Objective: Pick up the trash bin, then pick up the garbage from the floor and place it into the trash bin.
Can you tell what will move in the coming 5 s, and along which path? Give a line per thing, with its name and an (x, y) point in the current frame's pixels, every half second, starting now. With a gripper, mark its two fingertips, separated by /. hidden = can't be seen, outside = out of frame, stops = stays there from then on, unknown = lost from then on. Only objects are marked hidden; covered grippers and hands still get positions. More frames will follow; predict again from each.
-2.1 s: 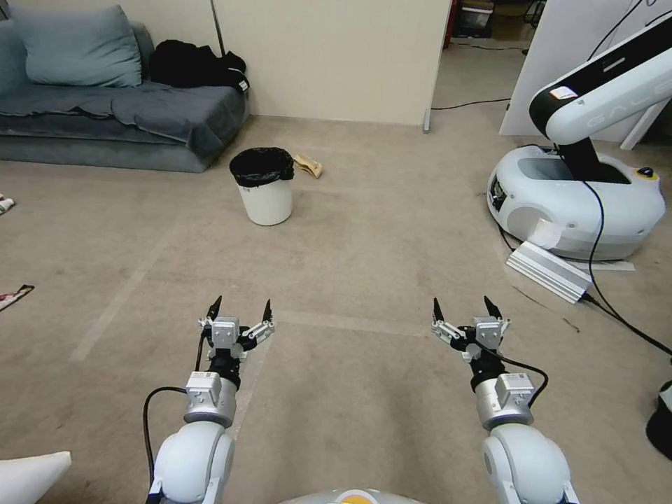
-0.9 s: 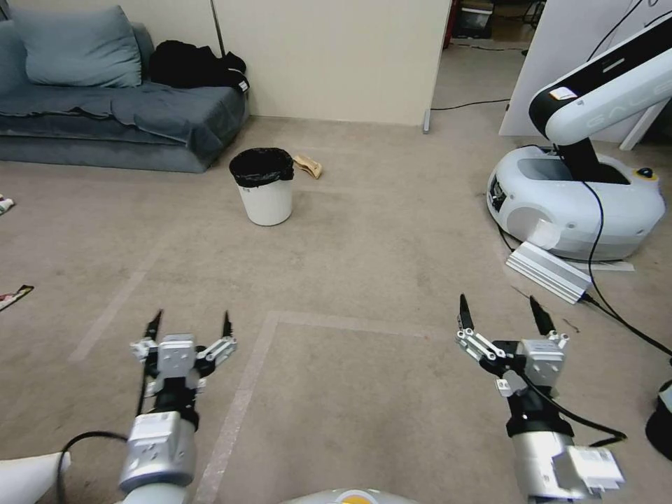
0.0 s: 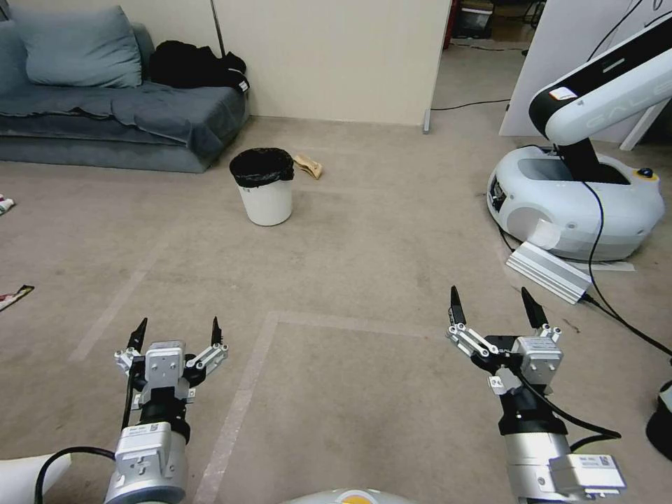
white trash bin with black liner: (264, 186) (263, 193) (256, 209) (253, 223) (248, 237) (243, 252) (236, 272) (225, 300) (211, 334) (203, 363) (202, 365)
crumpled brown paper bag: (308, 166) (309, 171) (307, 183) (307, 192) (306, 202) (305, 213) (304, 226) (300, 243) (297, 264) (294, 282) (295, 283)
robot's left gripper: (146, 322)/(215, 319) (145, 321)/(214, 318) (141, 304)/(210, 300) (145, 302)/(213, 299) (146, 303)/(214, 300) (146, 304)/(214, 301) (148, 305)/(216, 303) (149, 304)/(217, 302) (149, 304)/(217, 302) (148, 305)/(216, 302) (95, 277)/(168, 267)
robot's right gripper: (522, 291)/(454, 290) (530, 289)/(460, 288) (536, 282)/(469, 279) (519, 283)/(455, 282) (509, 284)/(446, 285) (508, 285)/(446, 286) (511, 286)/(448, 287) (512, 287)/(449, 287) (513, 287)/(451, 287) (519, 284)/(455, 283) (523, 282)/(459, 281)

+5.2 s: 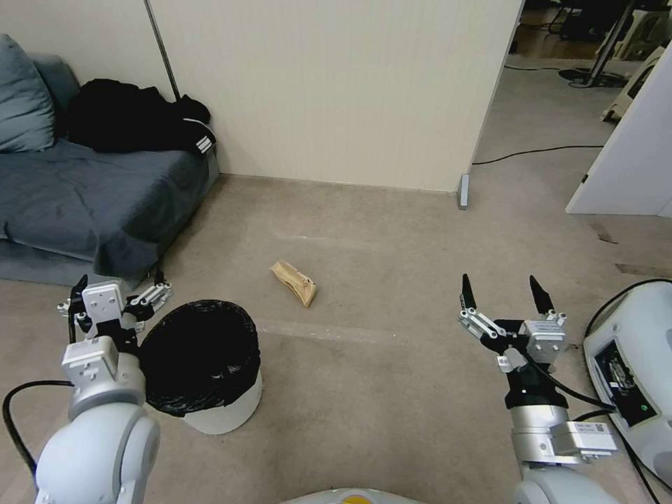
white trash bin with black liner: (202, 366) (202, 366) (202, 366) (202, 366) (202, 366) (202, 366) (202, 367) (203, 370) (205, 369) (222, 350) (227, 338)
robot's left gripper: (84, 279)/(155, 266) (122, 317)/(179, 305) (136, 323)/(191, 316) (122, 340)/(178, 330) (135, 356)/(185, 343) (126, 368)/(176, 354) (119, 371)/(164, 358) (143, 369)/(159, 364) (147, 370)/(159, 366) (166, 344)/(167, 343) (164, 327)/(165, 326)
robot's right gripper: (531, 279)/(467, 278) (534, 281)/(469, 279) (537, 282)/(471, 280) (542, 285)/(476, 283) (551, 293)/(484, 290) (549, 296)/(483, 293) (547, 295)/(481, 293) (549, 296)/(483, 293) (551, 294)/(484, 291) (552, 290)/(485, 286) (545, 280)/(477, 280)

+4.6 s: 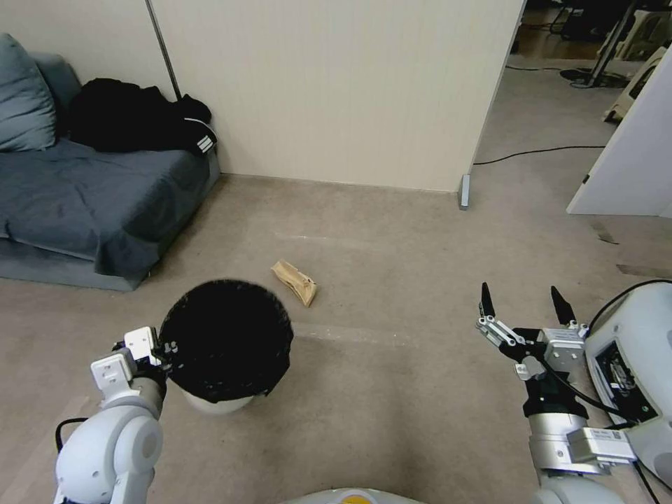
crumpled brown paper bag: (295, 283) (295, 283) (295, 283) (295, 283) (326, 281) (357, 278) (366, 279) (366, 279) (366, 279) (368, 289) (371, 304)
robot's left gripper: (168, 335)/(169, 334) (164, 331)/(165, 330) (158, 354)/(159, 354) (159, 341)/(160, 340) (161, 338)/(162, 338) (162, 337)/(162, 337) (166, 334)/(167, 334) stops
robot's right gripper: (552, 290)/(486, 286) (542, 280)/(474, 280) (532, 281)/(464, 281) (529, 282)/(463, 283) (527, 282)/(462, 283) (526, 281)/(461, 282) (522, 272)/(461, 273) (493, 270)/(440, 272) (484, 274)/(432, 278) stops

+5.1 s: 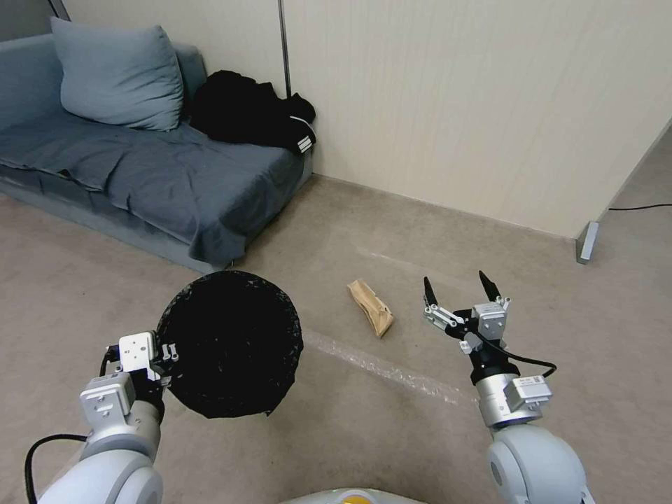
white trash bin with black liner: (230, 343) (230, 346) (229, 354) (228, 364) (227, 368) (226, 372) (226, 376) (228, 376) stops
crumpled brown paper bag: (372, 308) (371, 316) (371, 318) (371, 318) (371, 318) (371, 318) (371, 318) (370, 319) (371, 319) (373, 318) (344, 315)
robot's left gripper: (165, 330)/(166, 330) (165, 332)/(166, 332) (165, 339)/(166, 339) (164, 352)/(165, 352) (161, 358)/(162, 358) (160, 360)/(161, 359) (161, 362)/(162, 361) (162, 362)/(163, 362) (163, 362)/(164, 361) (163, 359)/(164, 359) (168, 359)/(169, 359)
robot's right gripper: (480, 274)/(426, 280) (478, 270)/(424, 277) (437, 264)/(390, 275) (386, 283)/(350, 297) (384, 300)/(354, 315) (388, 305)/(360, 320) (385, 301)/(358, 316) (384, 312)/(362, 323) (379, 321)/(371, 324) (377, 324)/(376, 324) (373, 305)/(372, 306)

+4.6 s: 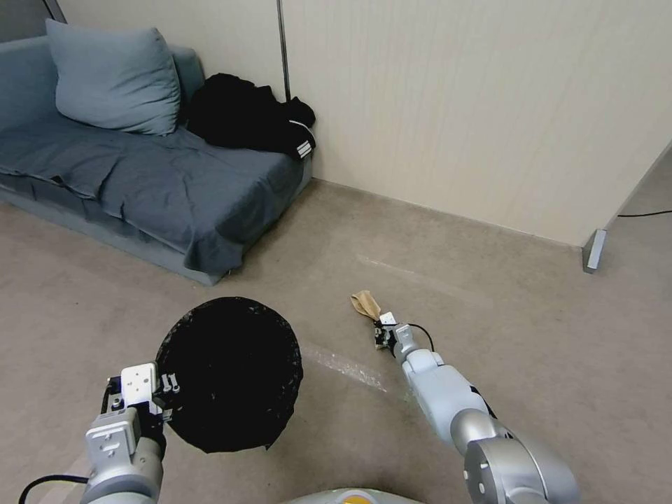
white trash bin with black liner: (229, 374) (233, 373) (236, 373) (240, 373) (243, 372) (244, 371) (244, 371) (243, 371) (240, 368) (237, 357) (238, 356)
crumpled brown paper bag: (374, 317) (336, 314) (299, 312) (266, 319) (256, 344) (254, 360) (255, 377) (251, 383) (247, 381) (246, 370) (248, 369)
robot's left gripper: (163, 358)/(164, 358) (170, 358)/(171, 358) (174, 357)/(175, 357) (179, 357)/(180, 357) (182, 357)/(183, 356) (184, 357)/(185, 357) (184, 355)/(185, 354) (184, 356)/(184, 356) (179, 352)/(180, 352) (176, 341)/(177, 341) (177, 342)/(178, 342)
robot's right gripper: (378, 324)/(377, 324) (361, 298)/(360, 299) (304, 278)/(302, 280) (273, 330)/(272, 332) (264, 352)/(262, 355) (259, 346)/(240, 374) (273, 342)/(239, 391) (274, 327)/(238, 377) (354, 240)/(307, 263) (410, 265)/(363, 280) (411, 272)/(364, 285)

